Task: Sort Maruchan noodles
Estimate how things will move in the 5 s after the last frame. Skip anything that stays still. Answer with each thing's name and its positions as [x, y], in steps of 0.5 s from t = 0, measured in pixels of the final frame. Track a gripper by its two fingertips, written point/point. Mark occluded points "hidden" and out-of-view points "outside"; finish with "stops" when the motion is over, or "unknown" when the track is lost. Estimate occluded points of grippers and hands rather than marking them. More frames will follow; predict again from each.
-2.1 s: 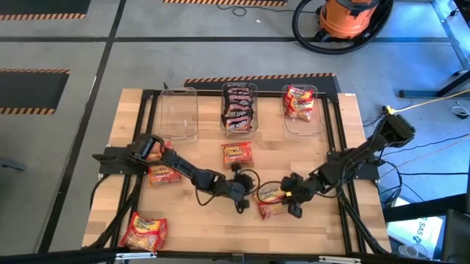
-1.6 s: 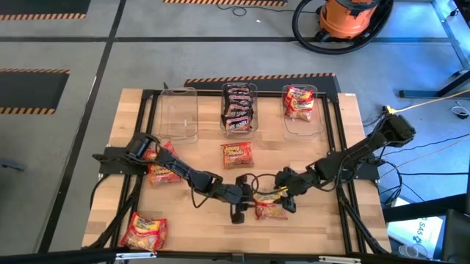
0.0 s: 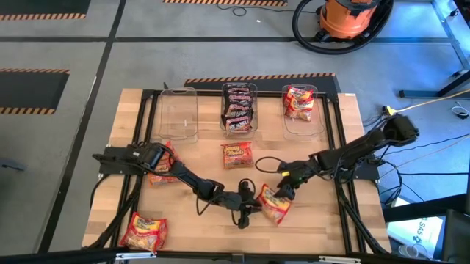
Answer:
red and yellow noodle packet: [273, 205] [273, 206] [273, 206] [274, 205] [274, 203] [285, 155] [295, 124] [302, 114] stops
robot's left gripper: [260, 206]/[260, 210] [259, 205]/[260, 209] [260, 205]/[261, 209] [261, 203]/[261, 207] [258, 208]/[258, 212] [252, 208]/[251, 212] stops
robot's right gripper: [274, 196]/[277, 188] [273, 202]/[277, 198] [269, 204]/[274, 200] [267, 207]/[270, 203] [268, 204]/[269, 203] [277, 173]/[278, 172] [297, 113]/[297, 111] [300, 117]/[301, 116] [296, 123]/[296, 119] [299, 114]/[300, 104] [297, 116]/[300, 105]

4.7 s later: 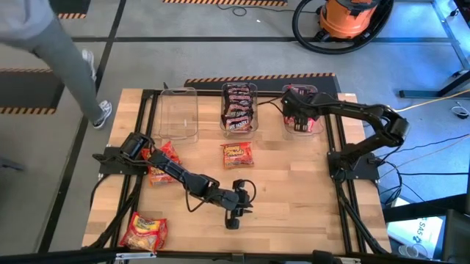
red and yellow noodle packet: [145, 232] [145, 232] [145, 232] [145, 232] [145, 232] [145, 232] [145, 232] [143, 232] [143, 229] [162, 219] [205, 209]
robot's left gripper: [253, 207]/[252, 212] [244, 194]/[244, 198] [211, 186]/[212, 190] [192, 203]/[194, 207] [210, 192]/[213, 202] [161, 212]/[165, 222] [149, 216]/[154, 226] [152, 218]/[156, 228] [156, 225]/[156, 225] [178, 213]/[178, 213] [221, 205]/[221, 205]
robot's right gripper: [298, 116]/[299, 105] [279, 128]/[283, 118] [253, 176]/[253, 164] [244, 191]/[244, 179] stops

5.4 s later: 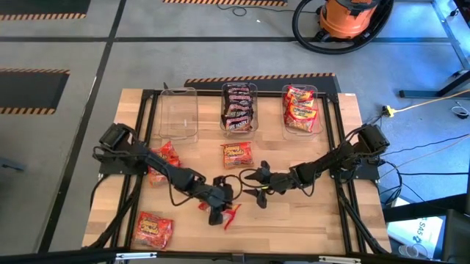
red and yellow noodle packet: [220, 211] [222, 210] [220, 210] [222, 207] [228, 202] [233, 199] [236, 196] [250, 179] [280, 147] [300, 126] [302, 125]
robot's left gripper: [232, 205]/[232, 209] [217, 212]/[217, 219] [218, 214]/[218, 220] [219, 212]/[219, 217] [225, 204]/[226, 210] [228, 201]/[229, 206] [228, 201]/[229, 207] [221, 202]/[222, 208] stops
robot's right gripper: [242, 190]/[244, 179] [234, 192]/[238, 179] [226, 204]/[230, 192] [225, 205]/[229, 194] [225, 203]/[230, 192] [227, 200]/[230, 190] [229, 196]/[229, 194] [241, 186]/[241, 185] [275, 145]/[276, 144] [298, 114]/[298, 113] [296, 124]/[296, 123]

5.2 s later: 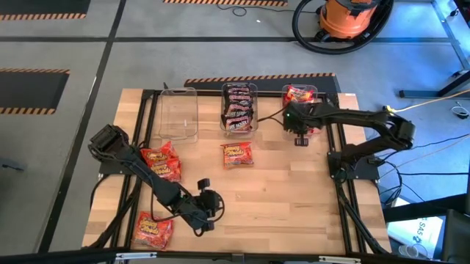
orange noodle packet: [237, 155] [237, 155] [237, 155] [237, 155] [237, 156] [242, 172] [243, 176] [244, 176] [245, 177] [245, 178] [243, 185]
robot's left gripper: [223, 201]/[223, 207] [223, 201]/[223, 207] [226, 193]/[227, 199] [231, 168]/[233, 173] [232, 164]/[235, 169] [231, 173]/[233, 178] [234, 181]/[236, 186] [235, 180]/[237, 185] [238, 180]/[240, 185] [237, 184]/[239, 190] [231, 182]/[232, 187]
robot's right gripper: [295, 128]/[295, 127] [298, 126]/[299, 117] [286, 134]/[289, 124] [254, 155]/[256, 147] [247, 161]/[248, 154] [251, 192]/[250, 187] [253, 174]/[256, 162] [248, 178]/[252, 169] [244, 184]/[247, 176] [245, 183]/[245, 180] [242, 190]/[241, 185]

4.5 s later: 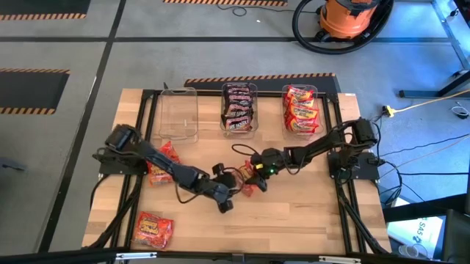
orange noodle packet: [245, 178] [243, 185] [239, 189] [238, 190] [239, 191] [241, 189] [246, 182] [250, 176] stops
robot's left gripper: [237, 184]/[239, 190] [231, 182]/[232, 187] [234, 177]/[237, 189] [234, 184]/[237, 197] [235, 188]/[236, 195] [236, 188]/[237, 195] [241, 179]/[243, 186] [247, 173]/[248, 180] [248, 171]/[249, 179] [244, 171]/[245, 184] [235, 166]/[236, 180]
robot's right gripper: [245, 183]/[245, 180] [242, 190]/[241, 185] [237, 194]/[236, 189] [234, 195]/[233, 189] [241, 200]/[239, 188] [266, 192]/[265, 179] [266, 185]/[265, 172] [258, 185]/[257, 166] [247, 183]/[246, 171] [246, 181]/[246, 177] [246, 177]/[247, 174]

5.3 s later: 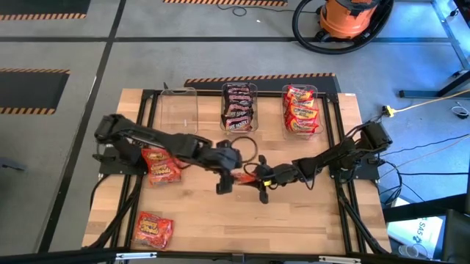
orange noodle packet: [245, 177] [243, 177] [243, 177] [224, 165] [188, 147] [183, 110] [182, 98] stops
robot's left gripper: [237, 164]/[238, 178] [238, 168]/[239, 181] [238, 173]/[238, 181] [220, 165]/[221, 172] [185, 144]/[187, 151] [173, 101]/[175, 106] [179, 101]/[180, 107] [181, 102]/[182, 107] [178, 97]/[180, 103] [179, 91]/[182, 98] [180, 90]/[182, 96]
robot's right gripper: [242, 182]/[242, 179] [240, 181]/[241, 179] [239, 182]/[239, 177] [258, 193]/[255, 180] [252, 162]/[254, 148] [244, 162]/[245, 149] [241, 164]/[243, 153] stops

